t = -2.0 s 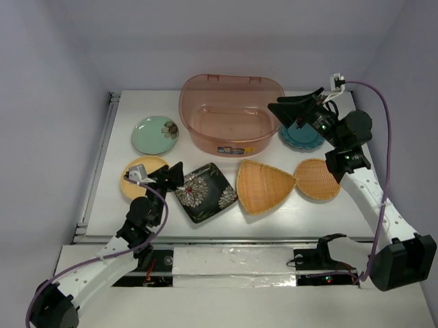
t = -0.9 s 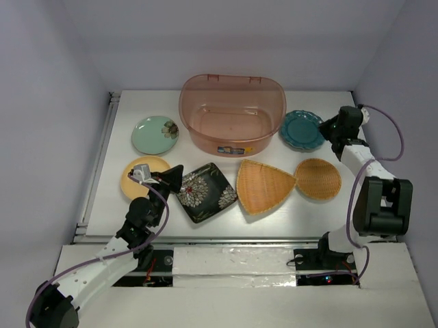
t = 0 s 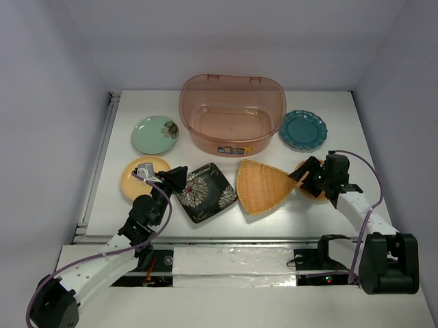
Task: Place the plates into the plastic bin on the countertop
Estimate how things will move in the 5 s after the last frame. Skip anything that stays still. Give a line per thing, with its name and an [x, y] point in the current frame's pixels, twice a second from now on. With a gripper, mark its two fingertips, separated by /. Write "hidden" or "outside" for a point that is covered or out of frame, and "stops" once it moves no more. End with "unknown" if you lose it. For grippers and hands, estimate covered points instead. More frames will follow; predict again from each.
triangular woven plate: [264, 186] [264, 185] [265, 184] [262, 163] [242, 102] [235, 96] [228, 115] [230, 122] stops
robot's right gripper: [289, 175]/[299, 185] [279, 188]/[285, 193] [284, 188]/[285, 188] [285, 159]/[286, 159] [264, 102]/[265, 103] [255, 97]/[256, 97] [243, 113]/[244, 114] [240, 114]/[250, 119] [260, 97]/[261, 97] [229, 171]/[237, 170] [226, 190]/[235, 191]

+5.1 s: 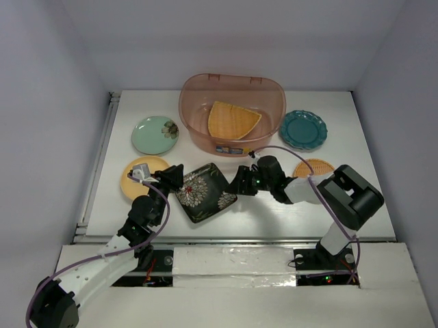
black floral square plate: [205, 193] [207, 193] [216, 178] [223, 108] [232, 104] [229, 117] [226, 122] stops
yellow round plate: [145, 178] [145, 178] [145, 178] [145, 178] [145, 178] [145, 178] [145, 178] [145, 178] [146, 178] [154, 181] [164, 177]
robot's left gripper: [176, 165]/[181, 164] [176, 165]/[182, 164] [171, 164]/[177, 163] [169, 164]/[175, 163] [171, 165]/[177, 164] [171, 165]/[177, 164] [172, 165]/[178, 164] [169, 162]/[174, 161] [164, 159]/[168, 160] [172, 160]/[176, 161] [161, 158]/[165, 158]
robot's right gripper: [225, 191]/[232, 192] [226, 197]/[226, 197] [240, 191]/[240, 191] [251, 108]/[251, 108] [250, 116]/[250, 116] [247, 117]/[250, 119] [253, 94]/[260, 97] [192, 139]/[192, 139] [165, 178]/[176, 175] [173, 175]/[173, 175] [189, 170]/[189, 170]

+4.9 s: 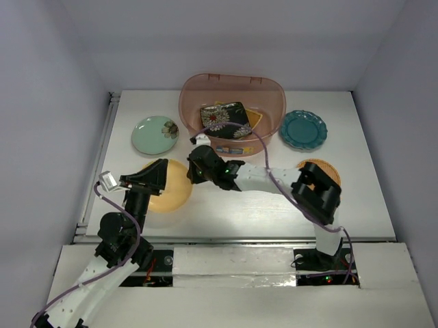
yellow round plate: [166, 185] [189, 140] [226, 107] [225, 118] stops
light green flower plate: [155, 135] [155, 135] [155, 135] [155, 135] [155, 135] [155, 135] [155, 135] [155, 135] [157, 136] [158, 139] [143, 130]
robot's left gripper: [162, 158]/[166, 158] [159, 160]/[160, 161] [172, 160]/[173, 160] [180, 154]/[183, 153] [169, 147]/[180, 141] [150, 150]/[155, 143] [150, 157]/[154, 150] [151, 153]/[153, 147] [152, 149]/[152, 147] [145, 151]/[145, 150] [129, 145]/[129, 143]
robot's right gripper: [189, 173]/[189, 173] [229, 105]/[229, 105] [250, 108]/[250, 108] [245, 112]/[257, 114] [265, 123]/[265, 123] [251, 154]/[251, 154] [249, 155]/[249, 155] [248, 156]/[248, 156] [248, 156]/[248, 156] [250, 154]/[250, 154] [252, 153]/[252, 153]

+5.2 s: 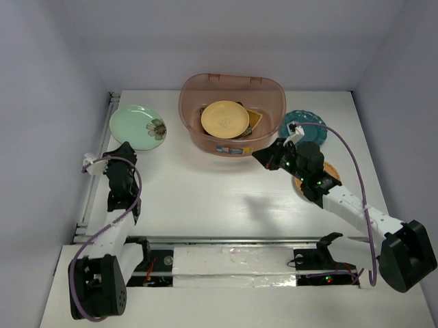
light green flower plate: [138, 127] [160, 97] [225, 101] [235, 112] [230, 118] [224, 120] stops
robot's left gripper: [124, 143]/[125, 142] [140, 107]/[140, 106] [201, 94]/[202, 93] [216, 104]/[217, 103] [211, 106]/[214, 104] [209, 97]/[221, 92] [239, 115]/[241, 115] [236, 165]/[238, 166] [218, 174]/[222, 176] [213, 173]/[218, 175] [213, 174]/[217, 176]
robot's right gripper: [252, 153]/[252, 153] [253, 153]/[253, 153] [258, 149]/[258, 149] [260, 148]/[260, 148] [259, 150]/[259, 150] [261, 150]/[261, 150] [270, 144]/[270, 144] [302, 140]/[302, 140] [319, 135]/[324, 146] [316, 141]/[318, 147] [318, 133]/[326, 148]

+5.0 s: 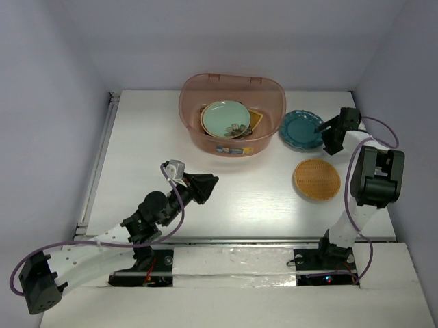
teal scalloped plate: [303, 129] [303, 128] [303, 129] [307, 131] [312, 132] [317, 123] [311, 104] [258, 97] [237, 110] [237, 113] [233, 116]
robot's left gripper: [213, 174]/[217, 176] [212, 173]/[216, 175] [212, 174]/[216, 176] [213, 175]/[218, 177] [214, 174]/[218, 176] [212, 174]/[216, 176] [211, 174]/[216, 175] [210, 173]/[215, 175] [211, 175]/[216, 176] [214, 178]/[219, 179] [221, 181]/[226, 183]
robot's right gripper: [318, 133]/[326, 148] [317, 134]/[326, 146] [320, 141]/[322, 144] [320, 141]/[321, 142] [333, 137]/[333, 138] [333, 135]/[333, 135] [339, 108]/[340, 108] [282, 88]/[282, 89] [257, 98]/[257, 98] [257, 98]/[261, 104] [259, 94]/[271, 102]

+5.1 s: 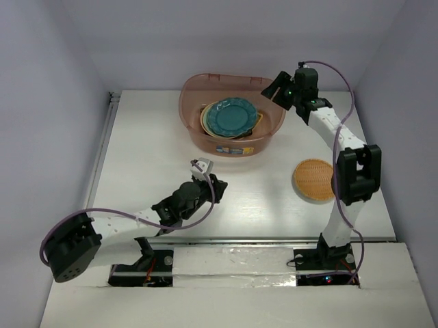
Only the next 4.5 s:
round woven plate: [317, 179] [317, 179] [318, 179] [319, 178] [318, 180] [305, 172] [260, 128] [230, 107] [226, 114] [225, 118]
robot's left gripper: [224, 181]/[227, 182] [256, 182]/[259, 183] [287, 182]/[296, 186] [294, 180]/[304, 181] [300, 176]/[302, 176] [289, 169]/[290, 170] [244, 107]/[245, 107] [211, 109]/[213, 108] [198, 102]/[215, 99] [201, 113]/[220, 113]
robot's right gripper: [262, 92]/[272, 99] [292, 118]/[292, 118] [311, 127]/[318, 129] [308, 133]/[315, 134] [307, 133]/[313, 134] [326, 141]/[331, 141] [333, 138]/[334, 138] [321, 137]/[323, 137] [317, 135]/[319, 136] [310, 135]/[313, 135]

